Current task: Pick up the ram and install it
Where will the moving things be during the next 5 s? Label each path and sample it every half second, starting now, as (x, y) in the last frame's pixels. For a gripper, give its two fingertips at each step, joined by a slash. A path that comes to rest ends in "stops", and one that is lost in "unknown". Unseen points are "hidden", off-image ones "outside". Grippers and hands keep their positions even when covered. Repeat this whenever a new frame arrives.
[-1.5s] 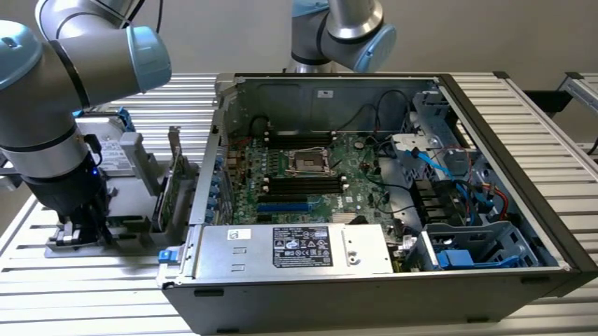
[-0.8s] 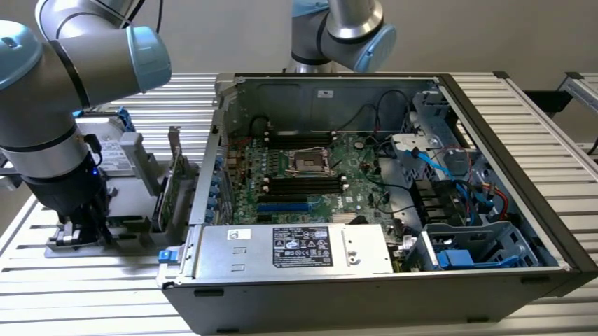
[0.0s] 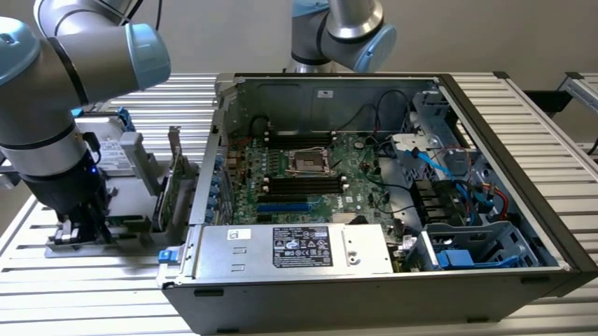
green RAM stick: (97, 239) (97, 238) (96, 237) (95, 236) (94, 234) (93, 233) (92, 232) (90, 229) (88, 227) (85, 224) (83, 221)
gripper: (102, 239)/(101, 241) (102, 238)/(101, 240) (101, 238)/(100, 240) (100, 237)/(100, 239) (100, 236)/(99, 238) (99, 234)/(98, 237) (98, 233)/(97, 235) (97, 232)/(96, 234) (96, 230)/(95, 232) (95, 228)/(93, 230) (91, 222)/(90, 224)

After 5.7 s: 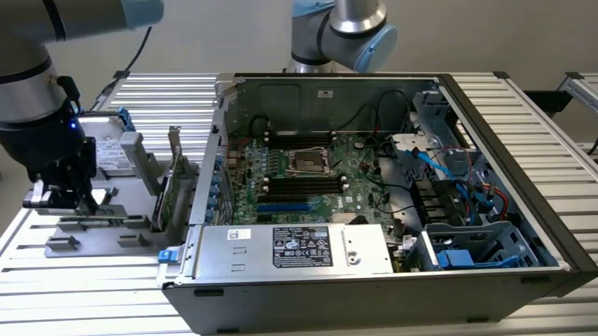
green RAM stick: (81, 210) (86, 201) (92, 192) (101, 184) (109, 177) (119, 170) (132, 166) (145, 163) (160, 159) (175, 155) (191, 151)
gripper: (88, 211)/(86, 213) (93, 202)/(92, 204) (99, 193)/(98, 195) (108, 184)/(106, 187) (117, 176)/(115, 179) (128, 171)/(127, 173) (142, 167)/(141, 169) (156, 164)/(155, 166) (170, 159)/(169, 162) (184, 155)/(183, 157) (200, 150)/(199, 153)

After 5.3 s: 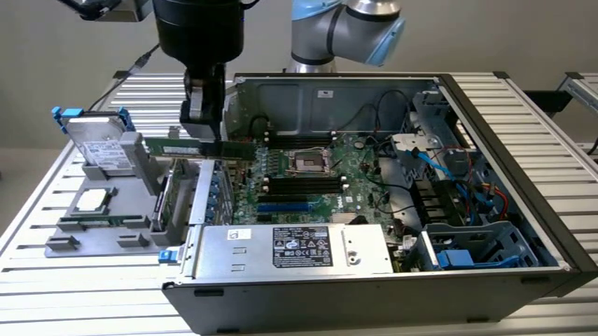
green RAM stick: (200, 149) (226, 147) (253, 144) (271, 138) (284, 133) (293, 128) (298, 126) (302, 125) (306, 123) stops
gripper: (210, 150)/(210, 152) (241, 148)/(241, 150) (263, 145)/(263, 147) (279, 140)/(279, 143) (291, 135)/(292, 137) (301, 130)/(301, 132) (309, 127)/(309, 128) (312, 125)/(312, 127) stops

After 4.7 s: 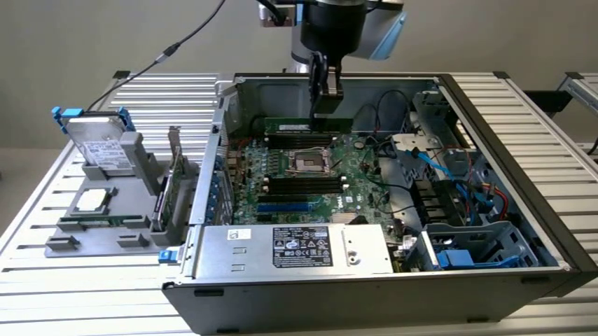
green RAM stick: (308, 125) (309, 126) (309, 127) (308, 128) (308, 128) (308, 129) (308, 132) (307, 135) (307, 137) (307, 140) (306, 144)
gripper: (316, 126)/(316, 127) (316, 126)/(317, 127) (316, 126)/(316, 128) (315, 128)/(316, 130) (315, 129)/(316, 130) (315, 129)/(316, 130) (315, 129)/(316, 130) (314, 131)/(315, 133) (313, 136)/(313, 137) (312, 140)/(312, 142) (312, 144)/(312, 146)

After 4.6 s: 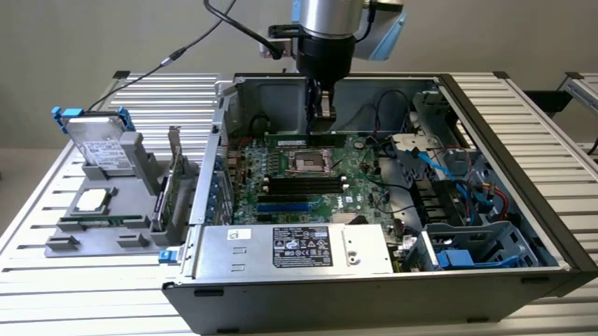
green RAM stick: (306, 141) (306, 145) (306, 148) (306, 153) (306, 156) (306, 160) (306, 163) (306, 166) stops
gripper: (312, 141)/(312, 142) (312, 145)/(312, 146) (311, 149)/(312, 150) (311, 153)/(312, 154) (310, 156)/(311, 158) (312, 159)/(312, 160) (312, 162)/(313, 164) (312, 166)/(312, 167) (312, 166)/(312, 167) stops

